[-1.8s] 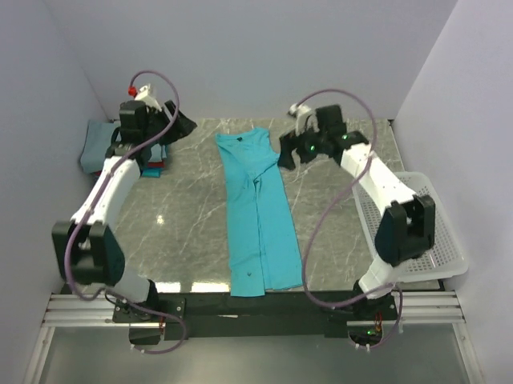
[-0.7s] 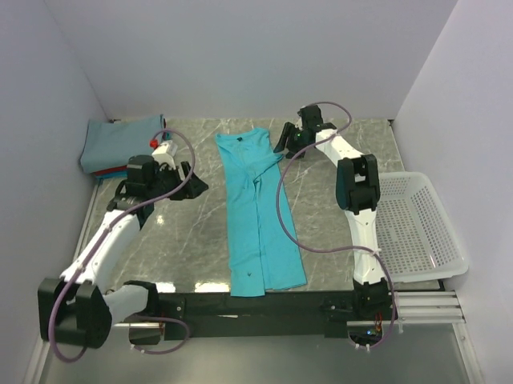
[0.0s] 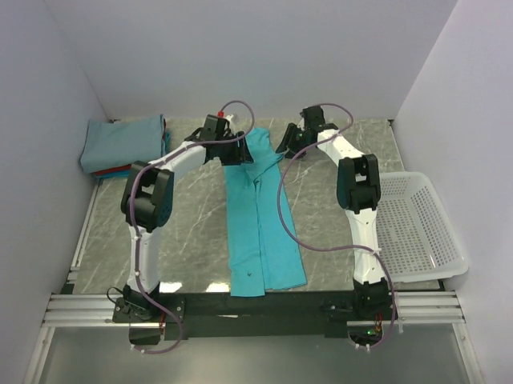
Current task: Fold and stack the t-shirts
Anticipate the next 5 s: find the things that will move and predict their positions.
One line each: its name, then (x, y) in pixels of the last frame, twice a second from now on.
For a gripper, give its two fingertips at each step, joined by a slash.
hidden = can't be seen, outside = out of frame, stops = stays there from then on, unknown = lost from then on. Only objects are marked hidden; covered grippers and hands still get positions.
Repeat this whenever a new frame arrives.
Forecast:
robot's left gripper: (241, 163)/(252, 161) (241, 168)/(250, 166) (245, 167)/(252, 166) (249, 170)/(249, 170) (249, 169)/(249, 169) (247, 177)/(247, 177) (250, 175)/(250, 175) (253, 171)/(253, 171) stops
robot's right gripper: (277, 153)/(285, 157) (278, 153)/(285, 157) (277, 153)/(284, 157) (277, 154)/(283, 157) (273, 151)/(283, 156) (272, 151)/(281, 156) (265, 150)/(273, 152) (270, 154)/(276, 155) (270, 154)/(275, 155) (269, 156)/(273, 156) (273, 158)/(273, 158)

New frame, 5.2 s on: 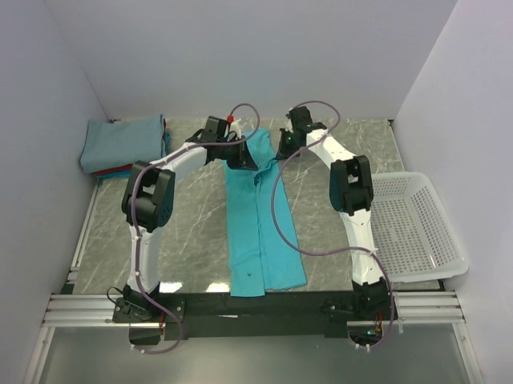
robot's left gripper: (258, 169)/(258, 169) (266, 180)/(266, 180) (268, 183)/(271, 183) (259, 185)/(269, 184) (230, 153)/(243, 155) (204, 172)/(223, 176) (218, 198)/(234, 215) (252, 280)/(247, 306) (245, 279)/(243, 297) (245, 286)/(243, 296) (243, 275)/(242, 288)
robot's right gripper: (277, 159)/(277, 159) (280, 158)/(280, 158) (278, 155)/(278, 155) (278, 149)/(278, 149) (268, 149)/(268, 149) (224, 159)/(232, 155) (278, 195)/(282, 180) (304, 288)/(294, 267) (295, 285)/(285, 268) (296, 285)/(288, 270) (298, 290)/(289, 274)

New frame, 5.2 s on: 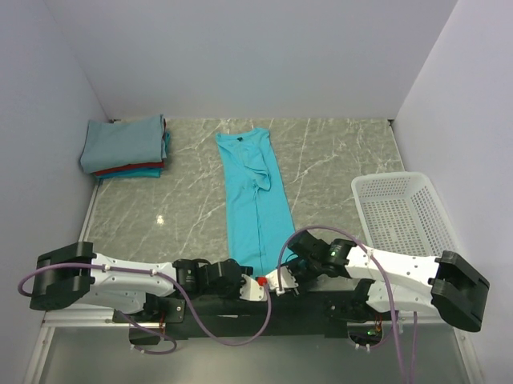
turquoise t-shirt: (257, 214) (257, 214) (257, 214) (256, 205) (254, 189) (252, 184) stops
robot's left gripper: (244, 275)/(243, 289) (244, 278)/(241, 294) (246, 288)/(245, 291) (245, 271)/(245, 271) (239, 206)/(239, 206) (234, 190)/(234, 190) (214, 154)/(233, 171) (237, 201)/(237, 202) (237, 192)/(237, 192) (231, 189)/(231, 189) (219, 171)/(230, 184)
robot's right gripper: (295, 287)/(288, 275) (292, 279)/(292, 279) (294, 276)/(294, 276) (293, 257)/(293, 257) (278, 198)/(278, 198) (272, 176)/(272, 176) (272, 159)/(281, 149) (283, 211)/(283, 197) (283, 214)/(283, 201) (281, 220)/(281, 208) (281, 222)/(280, 208)

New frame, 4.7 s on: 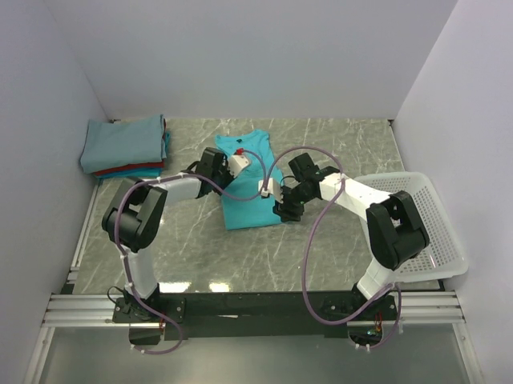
turquoise t-shirt: (252, 182) (252, 182) (252, 182) (252, 183) (254, 193) (260, 222) (259, 207) (258, 196) (256, 189) stops
robot's left gripper: (225, 183)/(226, 183) (220, 170)/(231, 188) (229, 217)/(232, 236) (232, 217)/(233, 225) (239, 233)/(239, 233) (245, 264)/(245, 264) (233, 198)/(233, 198) (228, 181)/(228, 181) (226, 172)/(226, 172) (205, 154)/(228, 160) (212, 183)/(232, 175)
robot's right gripper: (281, 221)/(281, 209) (286, 232)/(283, 213) (283, 229)/(279, 210) (281, 218)/(280, 213) (286, 233)/(286, 233) (298, 251)/(298, 251) (281, 182)/(281, 182) (276, 168)/(276, 168) (272, 160)/(272, 160) (273, 159)/(287, 147) (286, 189)/(295, 180)

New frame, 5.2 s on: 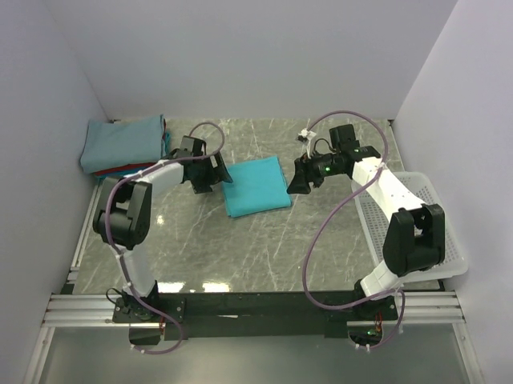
turquoise t-shirt: (256, 186) (258, 187) (261, 188) (240, 186) (189, 167) (166, 149) (162, 124) (149, 125) (143, 127) (136, 130) (130, 134)
robot's left gripper: (213, 190)/(232, 181) (227, 181)/(237, 175) (243, 180)/(243, 180) (215, 164)/(215, 164) (178, 144)/(179, 144) (159, 118)/(160, 118) (143, 94)/(143, 95) (131, 94)/(131, 94) (125, 95)/(125, 96) (89, 109)/(117, 106) (93, 98)/(120, 88)
robot's right gripper: (287, 191)/(295, 182) (288, 190)/(295, 182) (295, 186)/(302, 178) (299, 186)/(305, 179) (300, 187)/(306, 179) (300, 186)/(306, 179) (300, 186)/(307, 179) (300, 186)/(307, 179) (301, 187)/(307, 179) (302, 186)/(309, 179) (311, 186)/(322, 176)

